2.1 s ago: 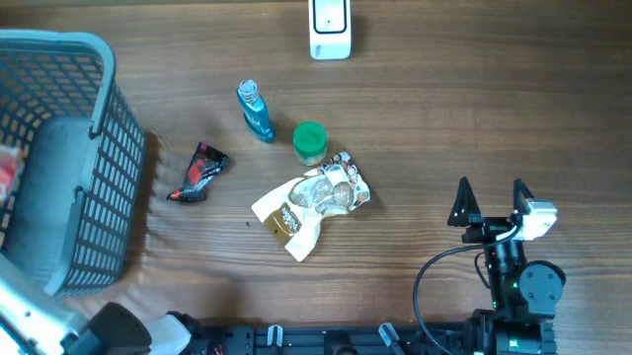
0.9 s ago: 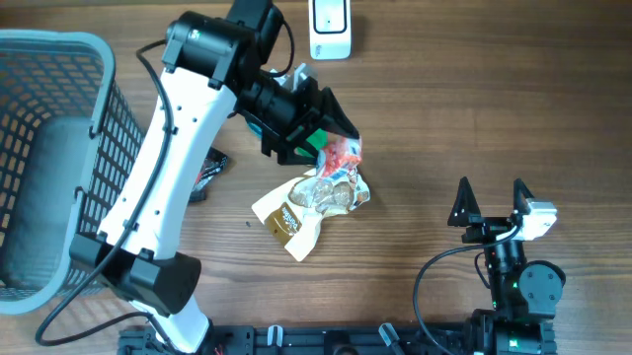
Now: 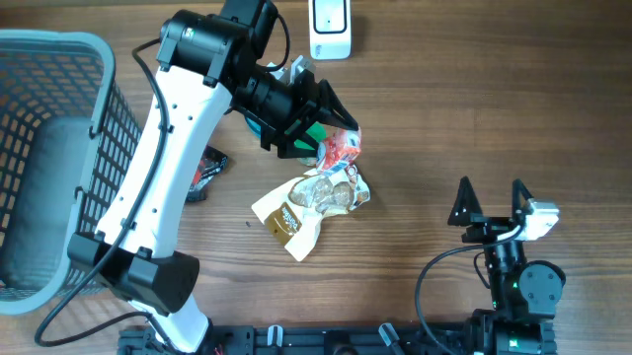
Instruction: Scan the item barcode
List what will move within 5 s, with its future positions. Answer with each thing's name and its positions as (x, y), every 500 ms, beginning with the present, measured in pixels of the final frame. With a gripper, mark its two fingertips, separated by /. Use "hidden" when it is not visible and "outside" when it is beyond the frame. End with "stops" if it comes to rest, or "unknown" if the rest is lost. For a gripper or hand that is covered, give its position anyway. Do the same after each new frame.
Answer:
small red and white packet: (340, 150) (341, 145) (336, 130) (362, 129) (383, 139) (381, 139) (381, 139) (381, 139) (378, 144) (366, 140) (349, 130)
robot's left gripper: (329, 152)/(355, 130) (331, 147)/(357, 125) (326, 130)/(352, 111) (355, 122)/(381, 112) (362, 122)/(409, 116) (274, 31)/(339, 17) (205, 61)/(274, 49) (163, 83)/(232, 67) (161, 90)/(231, 74) (158, 99)/(228, 84) (158, 99)/(228, 85)
robot's right gripper: (464, 178)/(512, 180) (438, 181)/(472, 186) (405, 153)/(424, 154) (421, 155)/(442, 153) (424, 159)/(450, 164) (438, 145)/(479, 159) (381, 115)/(426, 117) (356, 131)/(398, 131) (363, 142)/(390, 142) (348, 136)/(375, 140) (328, 36)/(358, 35)

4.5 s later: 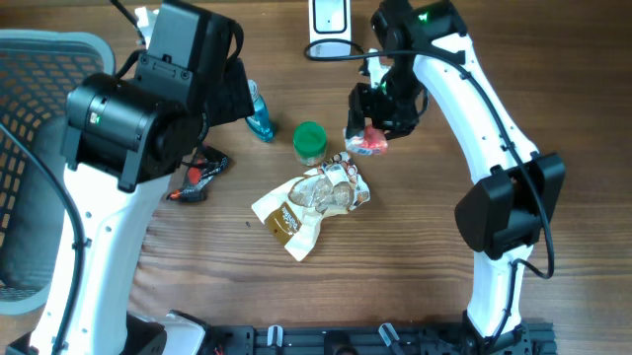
small red and white packet: (366, 140) (349, 130) (331, 120) (314, 109) (314, 112) (313, 115) (315, 115) hidden hidden (354, 88) (354, 88)
jar with green lid: (310, 142) (310, 142) (310, 142) (310, 142) (314, 145) (319, 150) stops
robot's left gripper: (158, 99)/(228, 84) (158, 99)/(228, 85) (156, 99)/(226, 84) (148, 93)/(218, 78) (165, 88)/(232, 74) (165, 88)/(232, 75) (165, 88)/(232, 75) (165, 89)/(232, 75) (165, 89)/(232, 75) (167, 89)/(233, 75) (171, 89)/(237, 75)
robot's right gripper: (348, 136)/(375, 140) (328, 36)/(358, 35) (311, 0)/outside (314, 57)/(354, 48) (297, 109)/(331, 87) (294, 129)/(327, 107) (293, 120)/(326, 98) (303, 119)/(326, 104) (323, 78)/(350, 67) (325, 78)/(368, 69) (331, 50)/(373, 47)

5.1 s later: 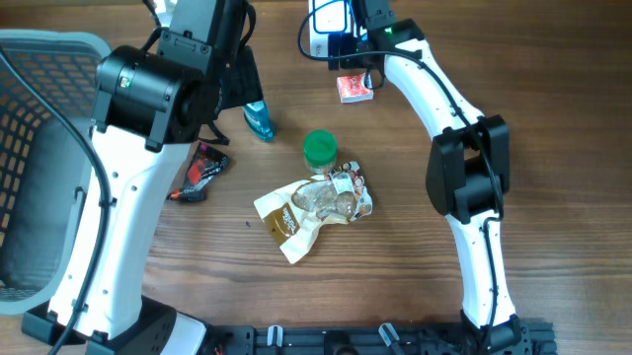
small red and white packet: (354, 88) hidden (355, 84) (354, 80) (354, 77) (354, 77) (354, 76) (332, 70) (304, 14) (337, 14) (330, 14)
robot's left gripper: (171, 88)/(237, 75) (171, 88)/(237, 74) (171, 88)/(237, 74) (172, 85)/(238, 71) (175, 81)/(240, 66) (177, 77)/(242, 62) (177, 77)/(242, 62) (177, 76)/(242, 62) (178, 73)/(243, 58) (189, 81)/(253, 66) (190, 85)/(254, 71)
robot's right gripper: (334, 54)/(376, 52) (333, 79)/(373, 77) (334, 72)/(373, 57) (364, 69)/(398, 47) (354, 90)/(383, 66) (345, 98)/(373, 74) (350, 87)/(367, 75) (331, 92)/(355, 81) (297, 13)/(312, 30) outside/(329, 21) outside/(316, 21)

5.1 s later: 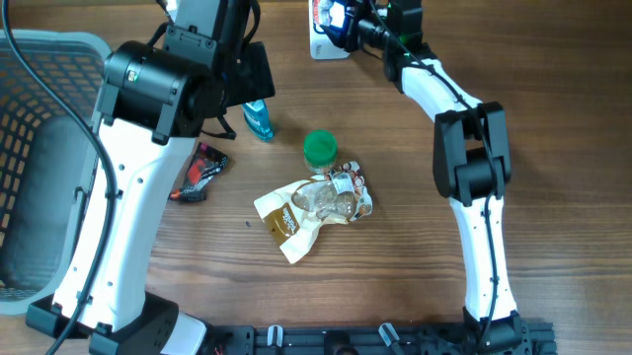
small red and white packet: (329, 14) (330, 19) (348, 17) (358, 32) (366, 44) (366, 44) (366, 44) (366, 44) (364, 43) (370, 34) (422, 12)
robot's left gripper: (190, 86)/(254, 72) (190, 86)/(254, 72) (190, 86)/(254, 72) (190, 86)/(254, 72) (190, 85)/(254, 70) (191, 83)/(255, 68) (192, 81)/(255, 66) (191, 80)/(255, 65) (189, 74)/(253, 58) (189, 73)/(253, 57) (184, 65)/(248, 48)
robot's right gripper: outside/(319, 21) (329, 5)/(325, 30) (347, 5)/(342, 31) outside/(341, 29) outside outside (387, 33)/(426, 10) (374, 55)/(402, 25) (364, 62)/(387, 39) (364, 51)/(365, 51) (510, 24)/(512, 24)

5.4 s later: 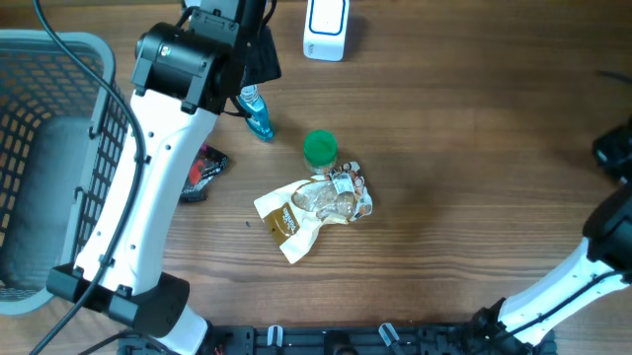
cream and brown snack pouch: (313, 208) (313, 208) (313, 208) (313, 208) (309, 200) (337, 188) (344, 155) (337, 107) (330, 59) (354, 103) (377, 146)
jar with green lid: (320, 151) (320, 151) (320, 151) (320, 151) (314, 139) stops
robot's left gripper: (194, 69)/(256, 55) (196, 59)/(259, 47) (142, 91)/(217, 75) (176, 111)/(243, 103) (191, 143)/(251, 136) (194, 139)/(254, 131) (196, 137)/(255, 129) (197, 135)/(256, 127) (200, 132)/(258, 121) (204, 141)/(261, 132) (211, 126)/(267, 115)
robot's right gripper: (616, 173)/(617, 174) (613, 124)/outside (349, 128)/(400, 133) (350, 208)/(374, 216) (348, 205)/(349, 205) (383, 184)/(384, 184) (399, 177)/(399, 177) (409, 152)/(409, 152) (365, 82)/(366, 82) (401, 118)/(401, 118) (421, 143)/(449, 135)

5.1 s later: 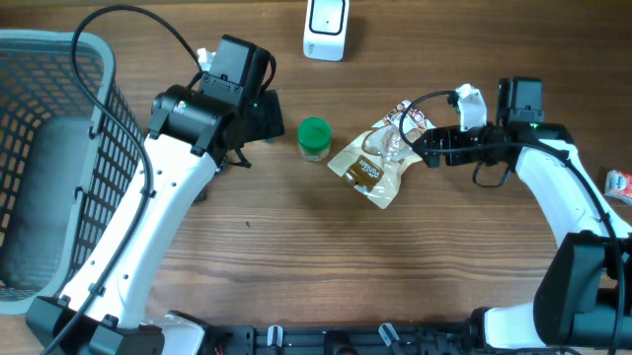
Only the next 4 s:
cream and brown snack pouch: (382, 155) (384, 154) (383, 154) (387, 135) (398, 88) (410, 42) (405, 12) (377, 9) (354, 6)
robot's left gripper: (211, 126)/(267, 114) (211, 126)/(266, 115) (209, 133)/(265, 122) (210, 133)/(265, 123) (212, 134)/(267, 123) (215, 124)/(271, 113) (204, 99)/(260, 85) (204, 94)/(260, 79) (202, 99)/(258, 85)
robot's right gripper: (415, 146)/(451, 140) (390, 174)/(408, 207) (384, 160)/(391, 199) (390, 147)/(406, 181) (376, 168)/(381, 184) (411, 122)/(414, 122) (422, 23)/(427, 22) outside (386, 4)/outside

